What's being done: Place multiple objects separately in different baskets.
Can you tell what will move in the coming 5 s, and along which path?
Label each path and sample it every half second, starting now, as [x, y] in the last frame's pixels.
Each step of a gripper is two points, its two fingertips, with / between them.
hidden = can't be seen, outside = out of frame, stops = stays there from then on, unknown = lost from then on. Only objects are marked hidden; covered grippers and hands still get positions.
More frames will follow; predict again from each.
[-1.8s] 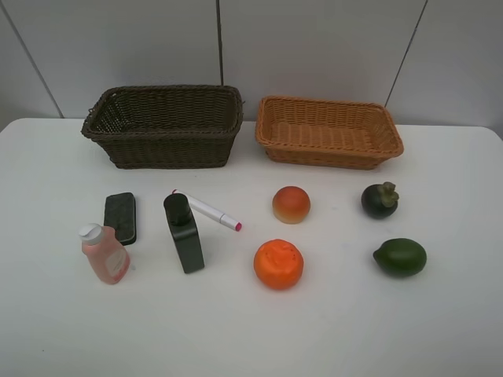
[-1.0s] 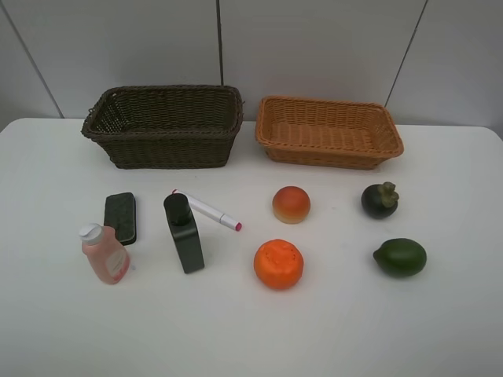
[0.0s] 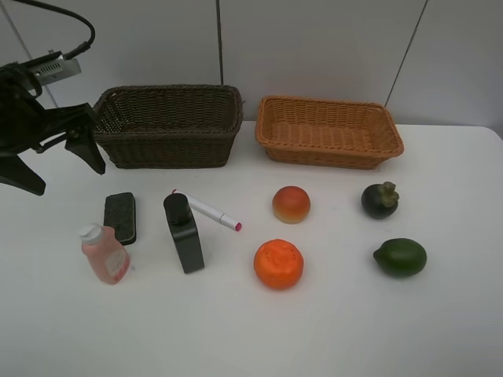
black board eraser: [120, 218] [120, 218] [120, 218] [120, 218] [121, 218] [111, 167] [113, 80] [126, 80] [141, 111] [145, 118] [145, 118]
left gripper: [42, 194]/[103, 174] [76, 209]/[131, 191] [93, 218]/[143, 201] [97, 221]/[144, 206] [103, 220]/[139, 210] [95, 165]/[128, 154] [95, 76]/[126, 64] [91, 73]/[131, 59] [85, 98]/[137, 82] [69, 138]/[131, 126] [16, 205]/[80, 206]

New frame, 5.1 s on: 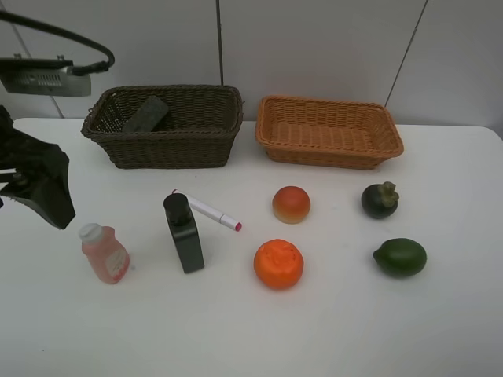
pink bottle with white cap: [105, 254] [105, 254] [105, 254] [103, 254] [100, 254] [117, 133] [160, 123] [177, 124] [170, 132] hidden hidden
left gripper: [0, 224]/[64, 229] [18, 237]/[86, 249] [59, 248]/[118, 258] [72, 259]/[125, 267] [83, 261]/[112, 265] [98, 136]/[132, 140] [140, 115]/[180, 115] [158, 97]/[206, 90] [150, 122]/[207, 114] [145, 192]/[211, 191] [138, 210]/[207, 210]

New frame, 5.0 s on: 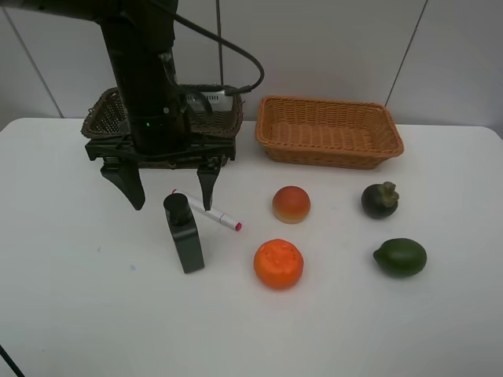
dark rectangular bottle: [185, 235] [185, 235] [185, 235] [179, 234] [179, 154] [155, 77] [178, 107] [204, 110] [206, 112] stops
left gripper: [138, 210]/[207, 210] [148, 227]/[211, 231] [153, 238]/[213, 243] [158, 231]/[206, 237] [163, 144]/[207, 149] [139, 63]/[177, 63] [159, 95]/[186, 91] [160, 101]/[202, 94] [168, 106]/[215, 98] [186, 124]/[228, 130] [204, 165]/[226, 192]

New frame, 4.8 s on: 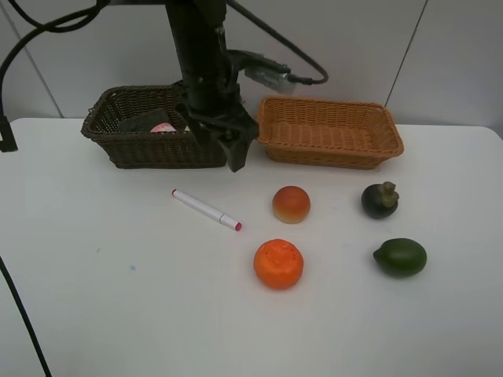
white marker with pink ends: [207, 210] [207, 210] [207, 210] [213, 189] [229, 142] [235, 89] [198, 108] [161, 127] [155, 131] stops
left gripper: [204, 145]/[236, 171] [203, 193]/[212, 220] [209, 204]/[215, 227] [217, 188]/[223, 207] [228, 138]/[238, 153] [230, 82]/[245, 94] [184, 85]/[213, 96] [139, 87]/[181, 98] [57, 98]/[115, 102] outside outside

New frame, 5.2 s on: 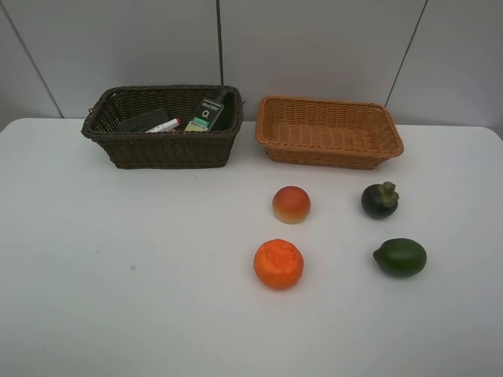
right gripper: outside outside outside outside [467, 246]/[501, 255] [416, 249]/[484, 257] [404, 253]/[460, 261] [400, 255]/[441, 268] [395, 255]/[410, 280] [391, 255]/[388, 294] [392, 255]/[384, 294]

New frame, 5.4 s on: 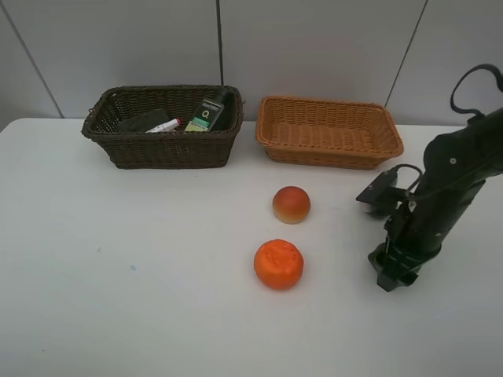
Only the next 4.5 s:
green lime: [398, 260] [384, 189] [350, 155] [316, 121] [287, 120] [280, 122] stops
right gripper: [393, 255]/[384, 290] [377, 190]/[370, 215] [357, 162]/[374, 170] [337, 134]/[378, 125] [343, 120]/[393, 118] [349, 159]/[401, 158] [359, 193]/[411, 190] [358, 195]/[408, 194] [354, 208]/[401, 208] [360, 214]/[397, 213]

